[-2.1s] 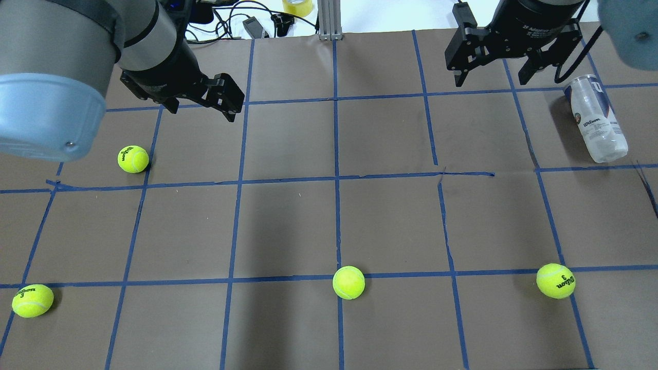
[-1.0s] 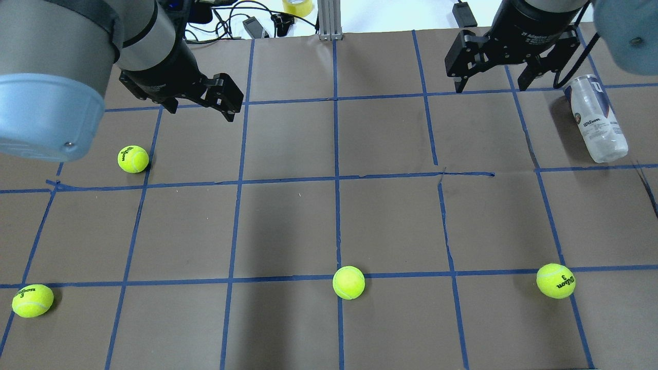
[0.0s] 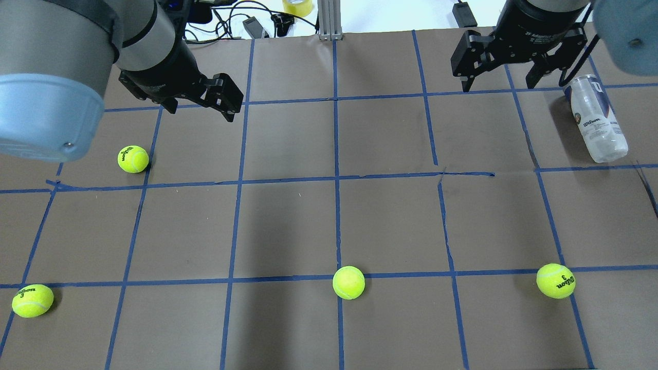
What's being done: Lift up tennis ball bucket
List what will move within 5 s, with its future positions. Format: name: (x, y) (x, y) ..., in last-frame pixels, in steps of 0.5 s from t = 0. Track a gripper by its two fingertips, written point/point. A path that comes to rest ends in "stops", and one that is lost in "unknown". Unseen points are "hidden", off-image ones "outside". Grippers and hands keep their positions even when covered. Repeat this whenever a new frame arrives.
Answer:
clear tennis ball can: (597, 118) (597, 118) (597, 118) (597, 118) (597, 118) (597, 118) (597, 118) (597, 120) (587, 106) (533, 94) (477, 83)
robot's right gripper: (468, 86)/(526, 83) (508, 73)/(565, 75) (535, 52)/(586, 52) (568, 47)/(613, 45) (574, 66)/(612, 59) (574, 83)/(609, 77) (567, 93)/(600, 87) (566, 95)/(592, 88) (556, 79)/(580, 72) (520, 63)/(538, 49) (447, 63)/(457, 40)

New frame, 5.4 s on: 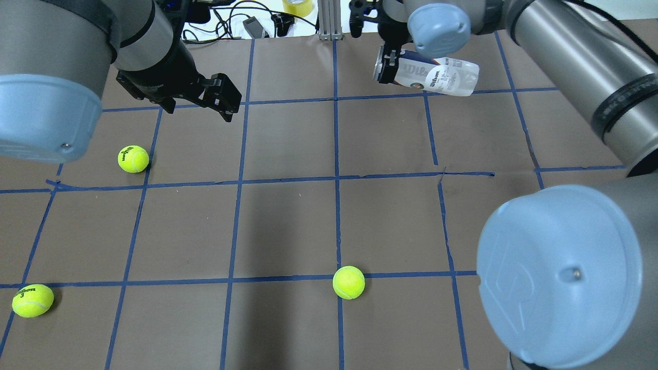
clear tennis ball can: (429, 73) (368, 113) (346, 137) (334, 152) (328, 154) (323, 156) (318, 157) stops
robot's left gripper: (176, 109)/(228, 116) (176, 109)/(228, 116) (175, 110)/(228, 117) (175, 110)/(227, 117) (171, 110)/(224, 116) (167, 107)/(220, 113) (174, 117)/(222, 119) (218, 143)/(258, 138) (241, 154)/(272, 139) (266, 154)/(291, 135) (276, 158)/(297, 140)
robot's right gripper: (384, 81)/(387, 55) (326, 126)/(325, 100) (309, 151)/(308, 125) (296, 163)/(295, 138) (290, 164)/(288, 132) (309, 141)/(309, 108) (359, 102)/(364, 67) (426, 67)/(439, 31) (460, 57)/(480, 22) (491, 38)/(538, 13) (497, 44)/(554, 31)

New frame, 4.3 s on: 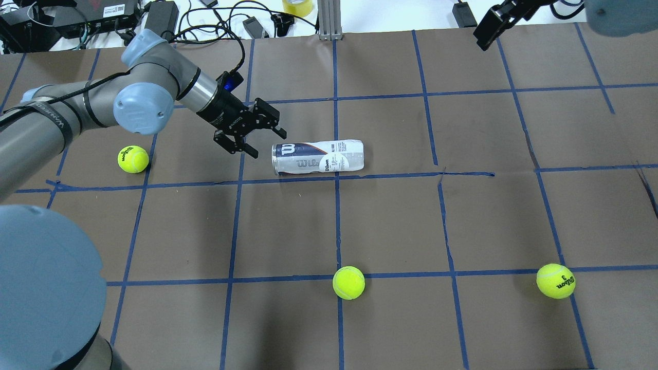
clear tennis ball can: (318, 157) (318, 157) (315, 156) (299, 140) (279, 121) (267, 105) stops
robot's left gripper: (258, 154)/(284, 136) (273, 156)/(296, 137) (284, 152)/(293, 144) (288, 125)/(290, 123) (280, 101)/(282, 100) (274, 86)/(276, 86) (283, 91)/(286, 92) (279, 93)/(293, 95) (259, 68)/(299, 73) (236, 57)/(286, 62) (194, 93)/(250, 99)
robot's right gripper: (482, 44)/(522, 16) (498, 34)/(554, 16) (484, 53)/(542, 47) (468, 58)/(528, 57) (471, 70)/(532, 66) (472, 79)/(533, 74) stops

